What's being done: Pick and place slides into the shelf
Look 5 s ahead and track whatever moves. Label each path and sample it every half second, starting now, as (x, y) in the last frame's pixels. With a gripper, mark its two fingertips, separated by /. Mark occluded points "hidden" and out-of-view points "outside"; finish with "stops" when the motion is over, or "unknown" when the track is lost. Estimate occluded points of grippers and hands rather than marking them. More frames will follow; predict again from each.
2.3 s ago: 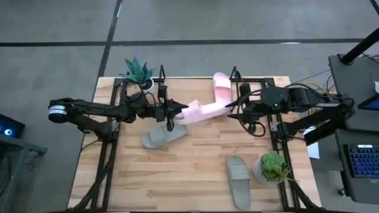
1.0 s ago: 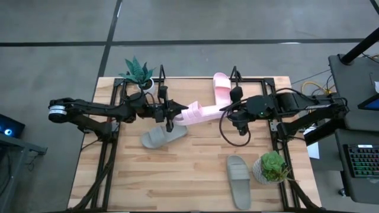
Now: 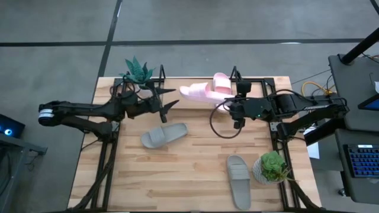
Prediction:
pink slide sandal: (208, 96) (209, 97) (207, 98) (206, 98) (207, 103) (211, 111) (214, 120) (216, 121) (217, 121) (217, 116) (218, 104)
robot's left gripper: (175, 90)/(178, 99) (184, 91)/(187, 100) (188, 95)/(188, 98) (187, 96)/(188, 97) (186, 106)/(186, 107) (190, 113)/(190, 113) (195, 114)/(195, 115) (199, 113)/(199, 114) (199, 113)/(199, 114) (199, 107)/(198, 113) (196, 97)/(196, 108)
robot's right gripper: (224, 102)/(224, 100) (224, 104)/(224, 102) (224, 104)/(224, 102) (224, 108)/(224, 102) (226, 126)/(223, 118) (221, 122)/(219, 114) (214, 116)/(213, 108) (214, 117)/(212, 110) (214, 110)/(213, 107) (214, 103)/(214, 103) (220, 88)/(220, 88)

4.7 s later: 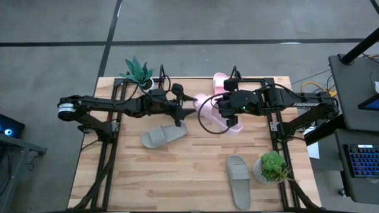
pink slide sandal: (217, 113) (219, 99) (217, 102) (215, 105) (212, 106) (212, 105) (212, 104) (211, 104) (211, 102) (212, 98) (212, 96)
robot's left gripper: (196, 99)/(196, 108) (198, 100)/(197, 110) (199, 101)/(198, 110) (194, 88)/(195, 96) (196, 90)/(195, 99) (195, 95)/(195, 96) (195, 96)/(195, 97) (196, 99)/(196, 100) (196, 93)/(196, 94) (195, 89)/(195, 90) (195, 88)/(195, 89)
robot's right gripper: (216, 100)/(216, 100) (221, 87)/(221, 87) (220, 88)/(220, 88) (216, 95)/(216, 95) (213, 95)/(213, 95) (211, 95)/(211, 95) (214, 97)/(214, 94) (221, 104)/(222, 97) (227, 122)/(227, 114) (224, 130)/(224, 118) (225, 124)/(226, 113)

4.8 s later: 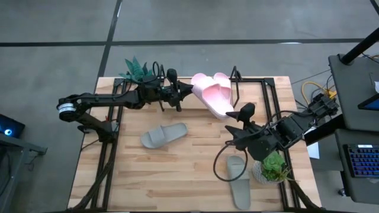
robot's left gripper: (195, 87)/(195, 88) (195, 88)/(196, 89) (196, 88)/(196, 89) (196, 88)/(196, 89) (191, 79)/(193, 88) (174, 79)/(177, 90) (164, 82)/(167, 93) (166, 83)/(170, 94) stops
robot's right gripper: (225, 126)/(226, 114) (226, 121)/(227, 111) (224, 119)/(225, 111) (224, 113)/(224, 110) (224, 112)/(224, 110) (221, 101)/(221, 100) (214, 102)/(215, 100) (210, 103)/(210, 102) (207, 104)/(207, 102) (208, 101)/(209, 100) (208, 98)/(209, 97)

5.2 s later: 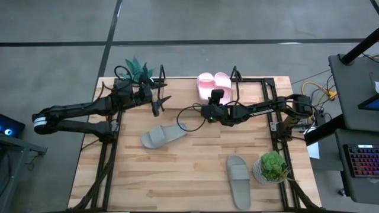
robot's right gripper: (208, 99)/(208, 98) (209, 106)/(210, 101) (208, 114)/(209, 107) (204, 99)/(204, 93) (207, 92)/(207, 86) (207, 88)/(207, 88) (205, 90)/(205, 89) (204, 89)/(204, 84) (206, 87)/(206, 83) (209, 82)/(209, 82) (209, 82)/(209, 82)

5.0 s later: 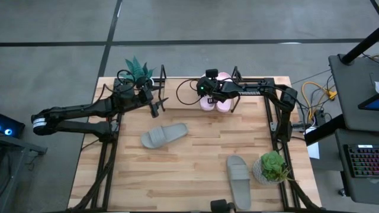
robot's left gripper: (163, 87)/(167, 96) (163, 87)/(167, 96) (163, 88)/(167, 97) (162, 95)/(165, 105) (156, 115)/(159, 121) (143, 128)/(149, 131) (145, 132)/(152, 134) (149, 135)/(157, 137) (150, 139)/(157, 141) (157, 137)/(163, 138) (157, 133)/(163, 133)
robot's right gripper: (209, 82)/(209, 82) (210, 85)/(210, 79) (210, 85)/(211, 78) (217, 101)/(218, 95) (219, 107)/(220, 101) (218, 102)/(219, 98) stops

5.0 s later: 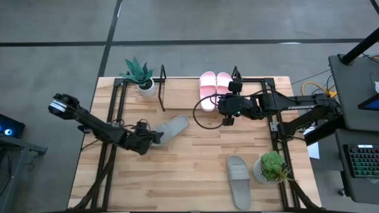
gray slide sandal: (168, 131) (170, 130) (172, 127) (175, 120) (178, 114) (181, 115) (181, 117) (181, 117) (182, 116) (185, 114) (187, 112)
robot's left gripper: (157, 133)/(163, 133) (161, 134)/(164, 134) (164, 132)/(164, 132) (167, 127)/(167, 127) (169, 125)/(169, 125) (169, 125)/(169, 125) (171, 130)/(171, 130) (170, 132)/(170, 132) (168, 129)/(168, 135) (163, 123)/(166, 133) (163, 119)/(167, 127)
robot's right gripper: (218, 101)/(218, 98) (218, 101)/(218, 98) (218, 101)/(218, 98) (209, 114)/(209, 111) (205, 124)/(203, 119) (198, 119)/(193, 116) (192, 119)/(188, 116) (191, 117)/(189, 116) (191, 117)/(191, 116) (198, 113)/(198, 112) (200, 111)/(199, 110)

